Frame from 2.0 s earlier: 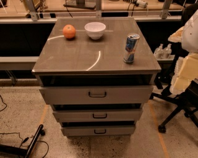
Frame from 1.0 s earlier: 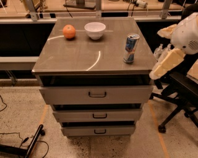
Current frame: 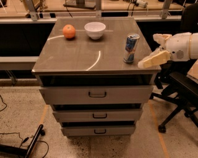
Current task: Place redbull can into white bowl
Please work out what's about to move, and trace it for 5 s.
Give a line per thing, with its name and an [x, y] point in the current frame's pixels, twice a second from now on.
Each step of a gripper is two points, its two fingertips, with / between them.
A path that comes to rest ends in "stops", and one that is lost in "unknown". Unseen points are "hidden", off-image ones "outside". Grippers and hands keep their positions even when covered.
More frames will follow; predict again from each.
robot gripper: [140, 65]/[154, 37] [138, 65]/[153, 37] [136, 63]/[152, 38] [133, 62]/[151, 39] [130, 61]/[148, 38] [127, 60]/[144, 37] [124, 60]/[141, 36] [122, 57]/[137, 36] [120, 51]/[131, 39] [121, 49]/[126, 40] [121, 48]/[125, 41]

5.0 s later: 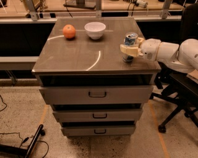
Red Bull can: [130, 47] [122, 32] [115, 18] [107, 15] [99, 13] [94, 11] [93, 13] [93, 15] [92, 18] [94, 21] [94, 23]
robot gripper: [121, 48]/[125, 41] [113, 33]/[118, 25] [105, 18]/[111, 10] [98, 16]/[103, 9] [91, 13]/[96, 8] [86, 12]/[91, 7] [85, 13]/[90, 8] [85, 15]/[90, 10] [84, 18]/[89, 13] [86, 20]/[90, 16] [86, 22]/[91, 17]

